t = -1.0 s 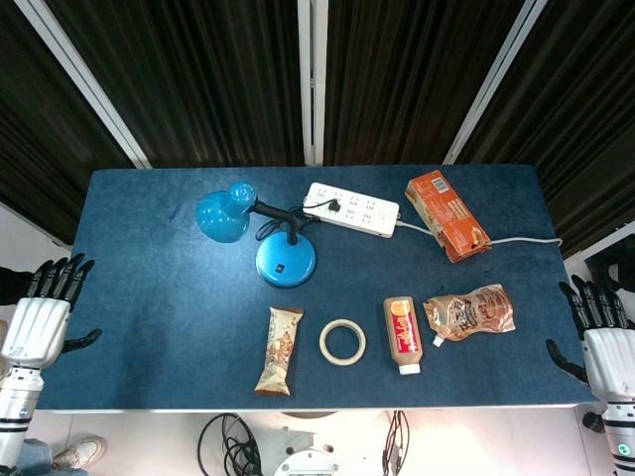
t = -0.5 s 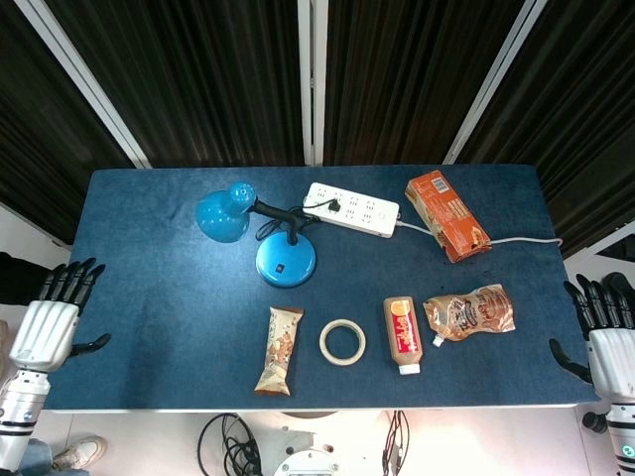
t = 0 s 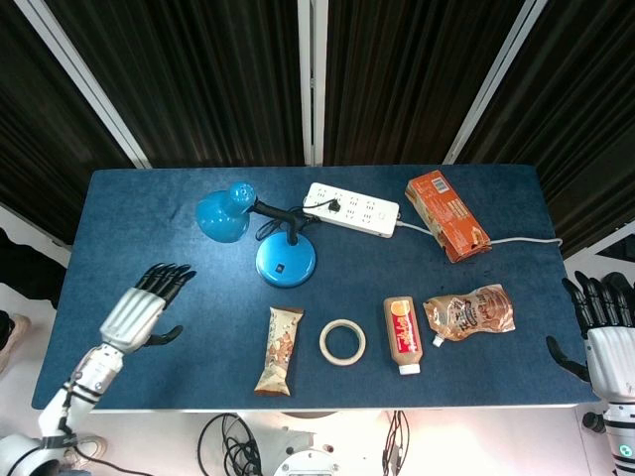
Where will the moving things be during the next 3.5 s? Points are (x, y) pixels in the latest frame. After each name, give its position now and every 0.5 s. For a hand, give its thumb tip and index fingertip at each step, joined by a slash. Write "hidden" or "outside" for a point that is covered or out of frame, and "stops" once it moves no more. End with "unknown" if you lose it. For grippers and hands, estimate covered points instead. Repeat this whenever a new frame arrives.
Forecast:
left robot hand: (182, 327)/(195, 273) (231, 306)/(250, 267) (253, 304)/(272, 269) (264, 301)/(283, 266) (268, 299)/(287, 264) (265, 298)/(285, 263) (267, 297)/(287, 263) (235, 303)/(254, 263)
right robot hand: (549, 337)/(564, 280) (559, 340)/(576, 282) (564, 339)/(582, 281) (571, 337)/(592, 279) stops

